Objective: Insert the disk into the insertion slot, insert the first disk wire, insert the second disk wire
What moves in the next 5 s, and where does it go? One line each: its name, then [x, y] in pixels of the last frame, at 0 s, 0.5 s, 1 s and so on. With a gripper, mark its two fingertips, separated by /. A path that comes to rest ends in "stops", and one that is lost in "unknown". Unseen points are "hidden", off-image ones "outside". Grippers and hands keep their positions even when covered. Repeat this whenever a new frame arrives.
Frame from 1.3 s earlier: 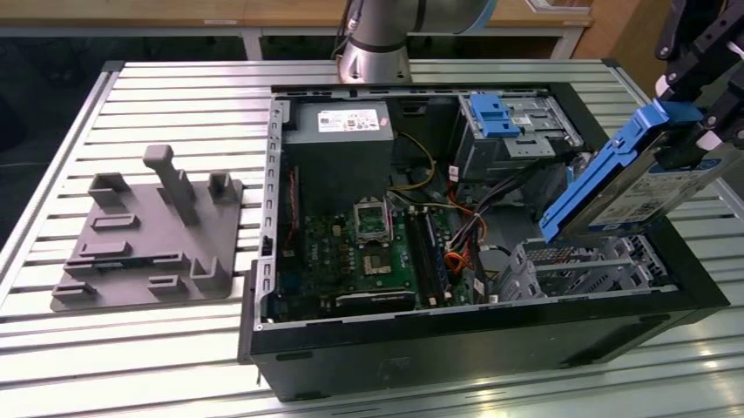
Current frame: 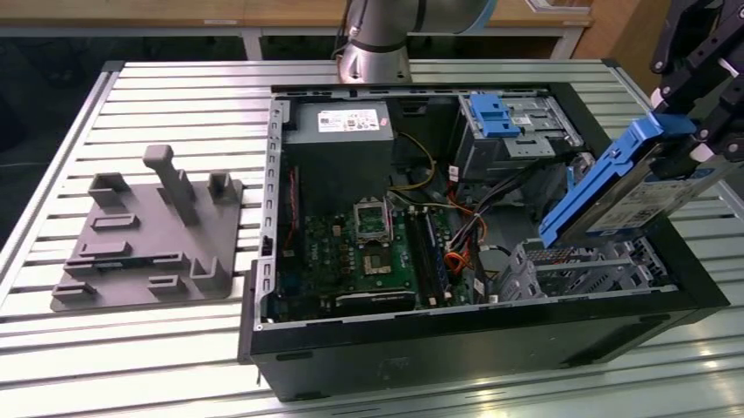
hard disk in blue caddy: [638, 181] [636, 184] [634, 186] [631, 188] [628, 188] [625, 188] [623, 189] [621, 190] stops
gripper: [643, 140]/[663, 167] [641, 144]/[660, 171] [638, 147]/[657, 174] [635, 150]/[653, 177] [631, 149]/[648, 175] [628, 149]/[645, 176] [627, 151]/[644, 178] [626, 153]/[643, 179] [624, 154]/[641, 180] stops

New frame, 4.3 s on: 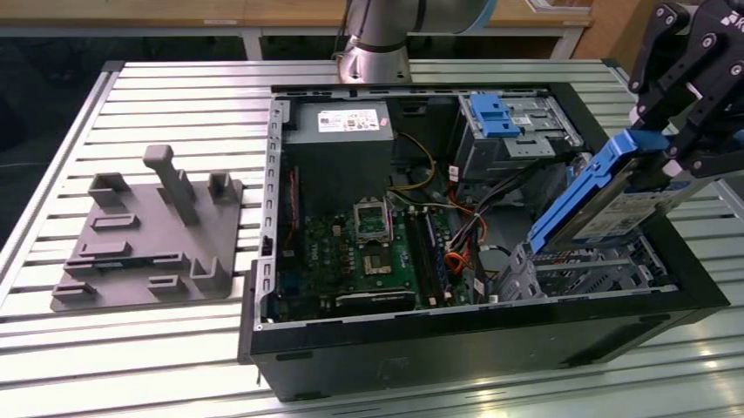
gripper: [623, 155]/[640, 181] [622, 157]/[638, 183] [621, 158]/[638, 184] [622, 159]/[638, 185] [622, 160]/[638, 186] [620, 163]/[637, 189] stops

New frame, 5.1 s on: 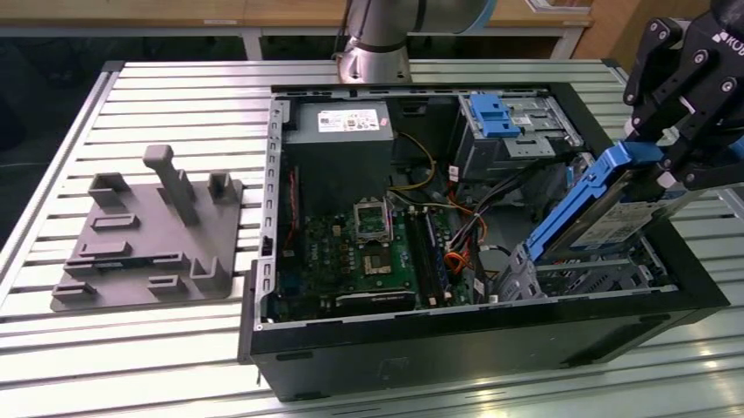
hard disk in blue caddy: [616, 201] [614, 202] [611, 205] [608, 209] [605, 212] [601, 216] [598, 220] [596, 223] [578, 248] [561, 273] [561, 273]
gripper: [619, 166]/[635, 192] [617, 167]/[634, 193] [615, 169]/[631, 196] [612, 173]/[628, 200] [608, 179]/[623, 205] [603, 185]/[618, 211] [600, 190]/[614, 215] [596, 194]/[610, 220] [592, 200]/[606, 226] [588, 191]/[611, 234] [587, 188]/[614, 237]

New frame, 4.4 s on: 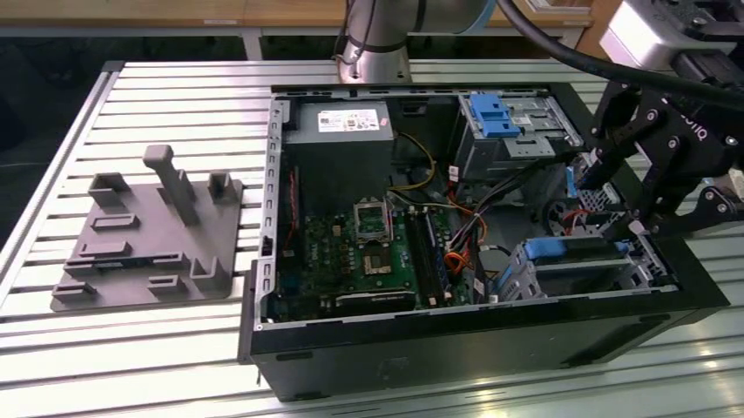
gripper: [589, 193]/[610, 233] [587, 188]/[614, 237] [587, 188]/[614, 237] [587, 187]/[614, 237] [587, 187]/[613, 236] [583, 184]/[610, 231] [582, 183]/[610, 227] [592, 181]/[621, 224] [605, 183]/[635, 225] [614, 191]/[647, 232] [608, 184]/[639, 224]

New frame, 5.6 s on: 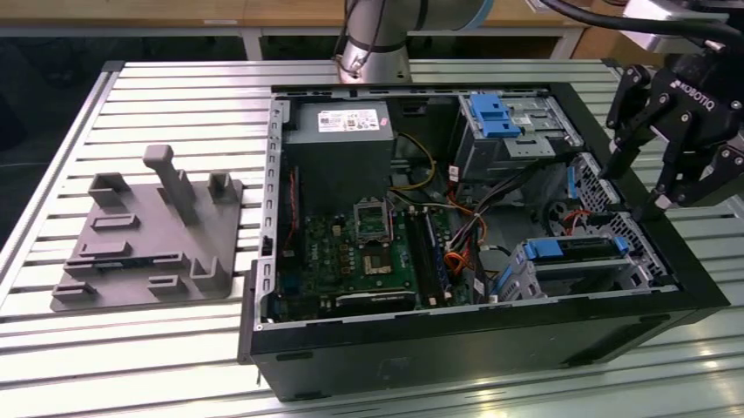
gripper: [609, 181]/[639, 219] [606, 186]/[635, 224] [604, 198]/[624, 225] [600, 201]/[620, 228] [597, 201]/[616, 227] [594, 205]/[608, 225] [593, 206]/[607, 226] stops

